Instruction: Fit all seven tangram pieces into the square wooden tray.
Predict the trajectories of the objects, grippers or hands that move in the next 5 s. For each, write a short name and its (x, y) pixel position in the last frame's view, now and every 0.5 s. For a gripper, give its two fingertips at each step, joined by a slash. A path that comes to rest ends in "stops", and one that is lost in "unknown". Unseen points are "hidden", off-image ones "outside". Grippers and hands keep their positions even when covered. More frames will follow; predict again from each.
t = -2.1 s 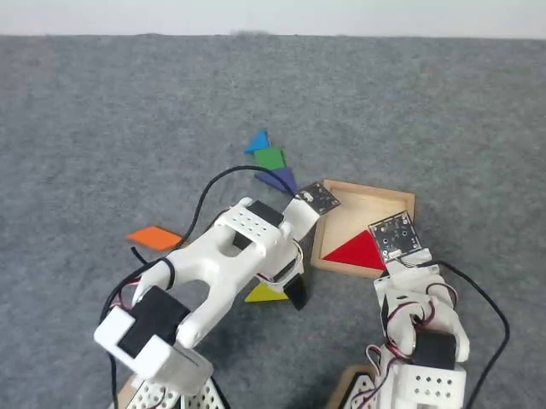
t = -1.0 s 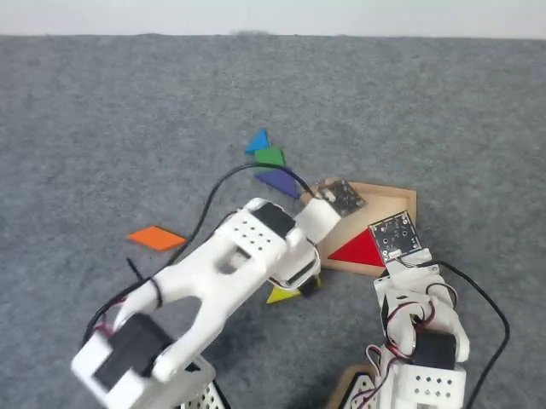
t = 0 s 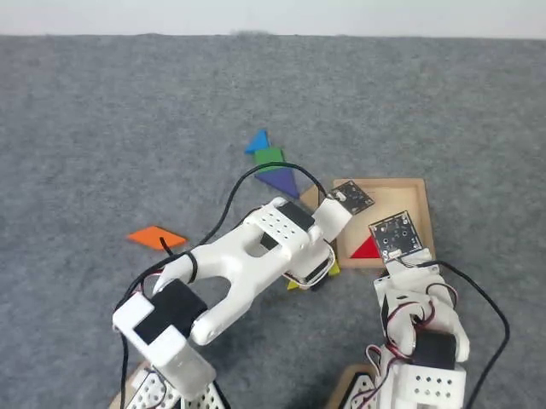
yellow large triangle: (312, 264) (314, 248) (316, 247) (312, 250) (313, 240) (314, 236) (314, 235) (314, 232) (314, 228) (314, 226) (314, 233)
left gripper: (301, 260)/(315, 288) (294, 241)/(311, 264) (305, 241)/(328, 274) (301, 239)/(322, 273) (291, 229)/(308, 257) (297, 222)/(315, 248) (284, 221)/(307, 243) (228, 227)/(257, 239) (171, 233)/(207, 236) (130, 247)/(166, 244) (122, 258)/(154, 256)
right gripper: (404, 277)/(383, 279) (404, 277)/(383, 279) (404, 277)/(383, 279) (404, 277)/(383, 279) (404, 277)/(383, 279) (404, 277)/(383, 279) (395, 266)/(374, 271) (374, 238)/(353, 250) (352, 210)/(331, 230) (327, 200)/(315, 229) (315, 209)/(316, 243)

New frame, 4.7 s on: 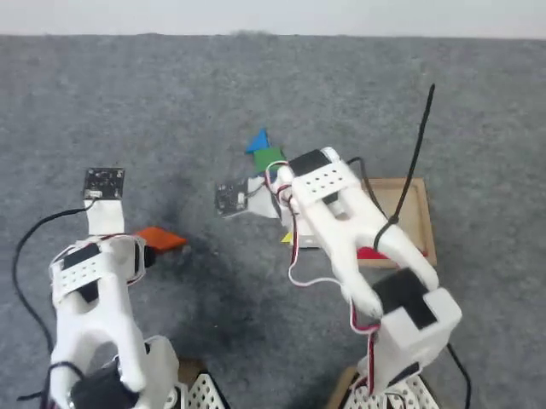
yellow large triangle: (314, 227) (314, 238) (315, 253) (317, 271) (321, 266) (327, 262) (328, 256) (329, 268) (330, 270) (335, 278) (338, 290)
square wooden tray: (383, 222) (384, 222) (385, 222) (385, 222) (385, 222) (389, 223) (411, 225) stops
red large triangle: (386, 246) (386, 246) (386, 246) (386, 246) (386, 246) (392, 246) (418, 247) stops
right gripper: (312, 207)/(311, 243) (317, 210)/(322, 243) (321, 210)/(325, 242) (324, 210)/(321, 243) (326, 240)/(327, 276) (326, 238)/(323, 273) (327, 236)/(316, 267) (324, 225)/(302, 250) (337, 248)/(315, 272) (343, 273)/(323, 298) (342, 283)/(322, 309)

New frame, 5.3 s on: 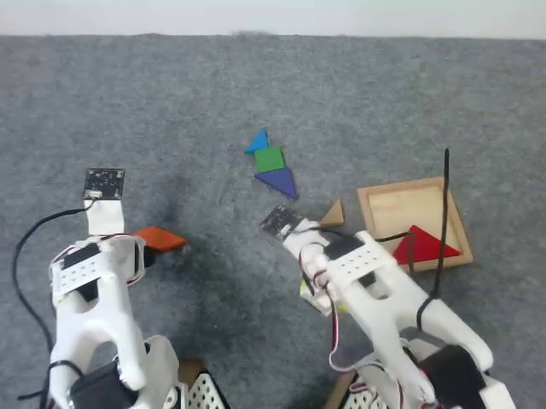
yellow large triangle: (335, 293) (333, 259) (329, 239) (327, 229) (322, 239) (323, 243) (324, 248) (324, 251) (320, 251) stops
tan small triangle: (333, 216) hidden (323, 207) hidden hidden hidden hidden (320, 202) hidden hidden hidden
right gripper: (344, 282)/(322, 306) (346, 267)/(324, 286) (355, 245)/(329, 258) (322, 233)/(292, 243) (323, 233)/(293, 242) (327, 244)/(299, 256) (331, 255)/(305, 271) (333, 256)/(306, 271) (324, 234)/(292, 233) (316, 234)/(286, 226) (315, 235)/(286, 229)

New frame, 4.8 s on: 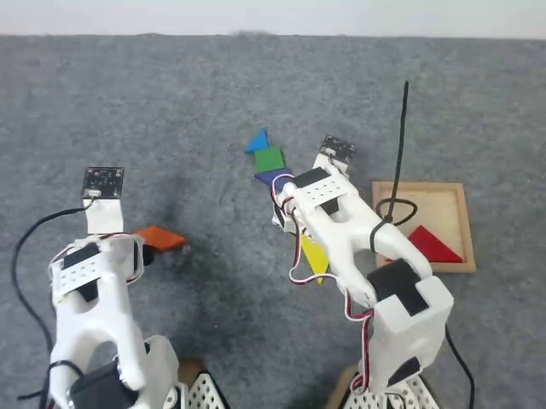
yellow large triangle: (321, 251) (317, 255) (314, 256) (311, 254) (317, 250) (363, 233) (409, 221) (441, 219) (447, 217) (445, 218) (447, 225)
right gripper: (315, 234)/(286, 228) (315, 235)/(287, 232) (309, 241)/(282, 244) (299, 250)/(275, 257) (305, 239)/(284, 248) (356, 220)/(334, 225) (401, 210)/(379, 213) (435, 209)/(413, 208) (443, 197)/(420, 195) (437, 192)/(413, 194) (417, 196)/(394, 204)

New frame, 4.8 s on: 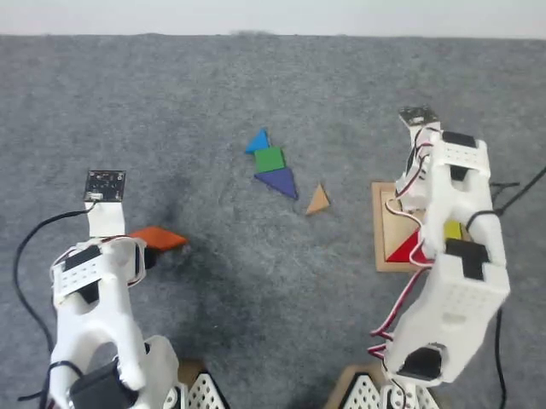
yellow large triangle: (446, 224) (448, 226) (449, 227) (449, 227) (449, 227) (449, 227) (444, 225) (433, 222) (409, 220) (377, 220) (352, 219)
square wooden tray: (423, 227) (423, 227) (423, 227) (423, 227) (423, 227) (423, 227) (419, 226) (409, 225) (387, 224) (356, 224) (331, 224)
red large triangle: (424, 249) (424, 249) (424, 249) (424, 249) (424, 249) (424, 249) (420, 248) (410, 247) (388, 247) (357, 247) (332, 246)
tan small triangle: (318, 201) (318, 201) (318, 201) (318, 201) hidden hidden (318, 201) (318, 201) (307, 206) (288, 214) (273, 221)
purple medium triangle: (280, 181) (280, 181) (280, 181) (280, 181) (280, 181) (280, 181) (280, 181) (280, 181) (276, 181) (271, 182) (266, 183)
left gripper: (123, 260)/(155, 258) (123, 260)/(155, 258) (123, 260)/(155, 258) (109, 258)/(140, 254) (94, 249)/(126, 244) (110, 234)/(148, 235) (119, 225)/(160, 229) (119, 226)/(160, 230) (119, 226)/(160, 230) (119, 226)/(160, 230) (124, 228)/(164, 233)
right gripper: (432, 203)/(410, 210) (394, 186)/(370, 195) (350, 173)/(325, 183) (293, 173)/(268, 184) (304, 191)/(281, 202) (423, 212)/(402, 217) (487, 226)/(468, 227) (467, 230)/(451, 231) (439, 232)/(425, 234) (406, 233)/(392, 236) (388, 237)/(373, 240)

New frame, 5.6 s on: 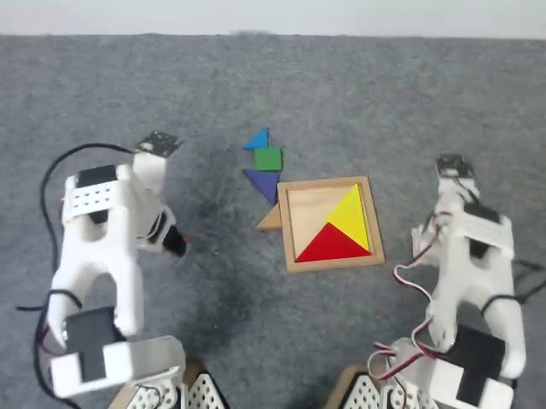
orange parallelogram: (157, 238) (157, 238) (165, 235) (177, 229) (181, 226) (200, 218) (219, 209) (263, 207) (323, 207) stops
left gripper: (149, 239)/(183, 252) (141, 239)/(171, 258) (147, 232)/(167, 255) (159, 226)/(172, 247) (178, 217)/(194, 237) (195, 210)/(210, 231) (213, 204)/(226, 225) (258, 199)/(270, 218) (321, 194)/(334, 211) (267, 209)/(287, 221) (212, 223)/(240, 230)
right gripper: (435, 256)/(419, 256) (435, 271)/(420, 271) (433, 273)/(418, 273) (433, 273)/(418, 273) (433, 273)/(418, 273) (433, 273)/(418, 273) (433, 273)/(418, 273) (434, 273)/(418, 273) (434, 273)/(419, 273) (413, 245)/(396, 247) (392, 217)/(372, 222)

